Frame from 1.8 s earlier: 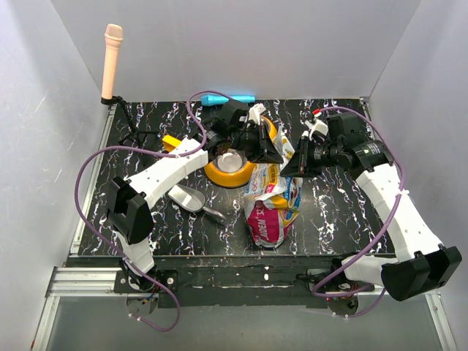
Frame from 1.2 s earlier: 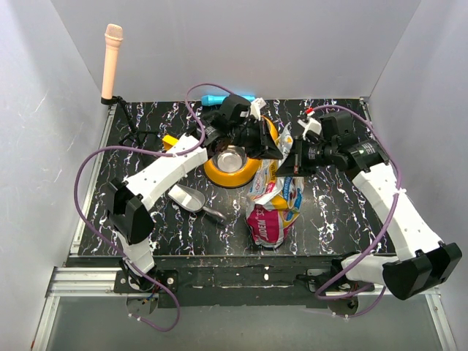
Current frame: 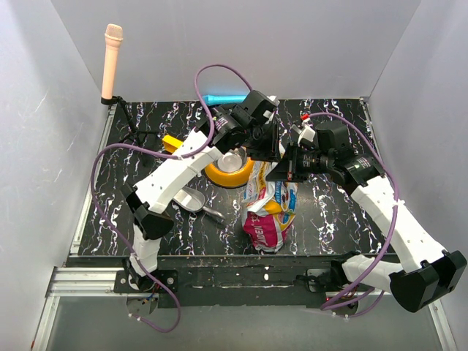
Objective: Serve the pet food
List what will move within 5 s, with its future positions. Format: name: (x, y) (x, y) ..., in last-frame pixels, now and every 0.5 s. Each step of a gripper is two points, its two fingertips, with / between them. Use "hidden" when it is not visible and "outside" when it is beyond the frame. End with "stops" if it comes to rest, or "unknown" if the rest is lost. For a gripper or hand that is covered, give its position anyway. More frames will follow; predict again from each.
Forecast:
robot's left gripper: (272, 159)/(279, 159) (264, 160)/(271, 160) (265, 161)/(270, 161) (259, 169)/(261, 168) (244, 166)/(259, 162) (261, 154)/(272, 150) (269, 153)/(271, 152) (280, 152)/(281, 151) (283, 152)/(284, 151) (284, 151)/(285, 150) (269, 133)/(279, 128)
robot's right gripper: (267, 177)/(267, 177) (266, 177)/(266, 177) (266, 178)/(266, 178) (265, 183)/(265, 183) (270, 182)/(270, 182) (269, 180)/(270, 180) (275, 161)/(278, 161) (279, 158)/(280, 158) (280, 157)/(281, 157) (274, 162)/(274, 162) (269, 166)/(269, 166)

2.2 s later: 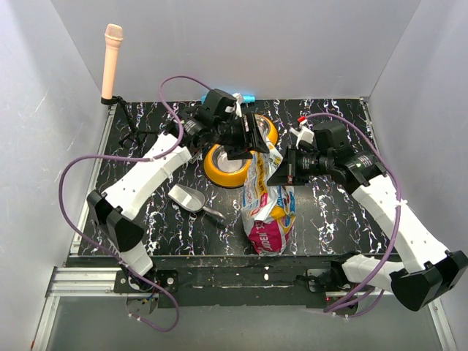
robot's left gripper: (253, 157)/(268, 151) (265, 153)/(267, 153) (276, 152)/(278, 152) (281, 152)/(282, 151) (283, 151)/(284, 151) (279, 145)/(287, 138) (260, 138)/(272, 132) (270, 159)/(274, 158) (278, 158)/(279, 158) stops
robot's right gripper: (268, 182)/(268, 182) (274, 164)/(277, 165) (274, 162)/(276, 162) (280, 158)/(280, 158) (279, 160)/(280, 161) (269, 165)/(269, 165) (269, 166)/(269, 166) (271, 169)/(271, 169) (278, 171)/(279, 172) (279, 177)/(279, 177) (278, 177)/(279, 177)

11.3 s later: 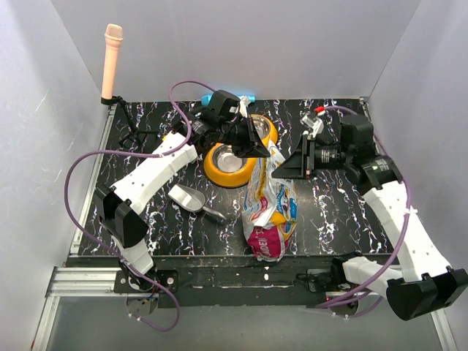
robot's left gripper: (269, 156)/(271, 155) (270, 156)/(271, 155) (270, 156)/(272, 155) (259, 157)/(274, 152) (245, 177)/(257, 173) (246, 178)/(260, 174) (251, 182)/(262, 178) stops
robot's right gripper: (272, 173)/(274, 174) (274, 182)/(279, 181) (270, 185)/(272, 184) (271, 185)/(271, 185) (261, 180)/(261, 180) (262, 181)/(262, 181) (262, 180)/(262, 180) (261, 172)/(263, 173) (269, 184)/(273, 183) (267, 186)/(268, 186) (264, 185)/(268, 184)

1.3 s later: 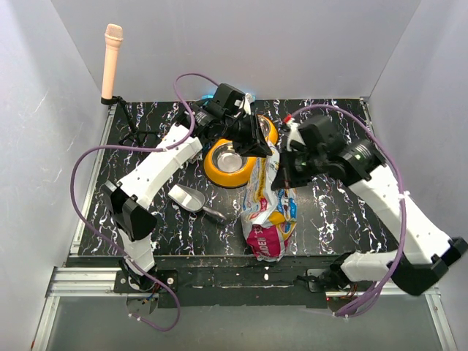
robot's left gripper: (267, 156)/(272, 154) (247, 172)/(261, 168) (245, 178)/(257, 175) (251, 181)/(261, 177) (251, 181)/(263, 178) (253, 182)/(265, 178) (252, 182)/(265, 178) (252, 181)/(265, 177) (251, 182)/(265, 177) (249, 184)/(260, 180) (248, 184)/(259, 181)
robot's right gripper: (273, 186)/(273, 186) (261, 180)/(261, 180) (262, 181)/(262, 181) (262, 180)/(262, 180) (263, 177)/(263, 177) (266, 184)/(272, 184) (267, 185)/(269, 185) (265, 184)/(269, 183) (266, 188)/(266, 188) (265, 188)/(265, 188) (259, 185)/(259, 185)

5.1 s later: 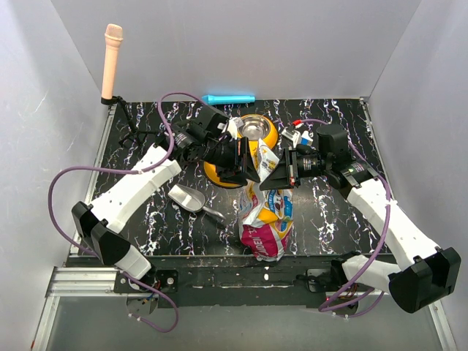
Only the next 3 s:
robot's left gripper: (248, 184)/(260, 181) (253, 183)/(258, 182) (258, 181)/(260, 180) (259, 181)/(260, 180) (256, 183)/(258, 183) (259, 180)/(261, 180) (255, 183)/(268, 184)
robot's right gripper: (259, 186)/(259, 186) (259, 186)/(259, 186) (262, 185)/(262, 185) (261, 182)/(261, 182) (257, 186)/(257, 186) (279, 194)/(279, 194) (272, 189)/(272, 189)

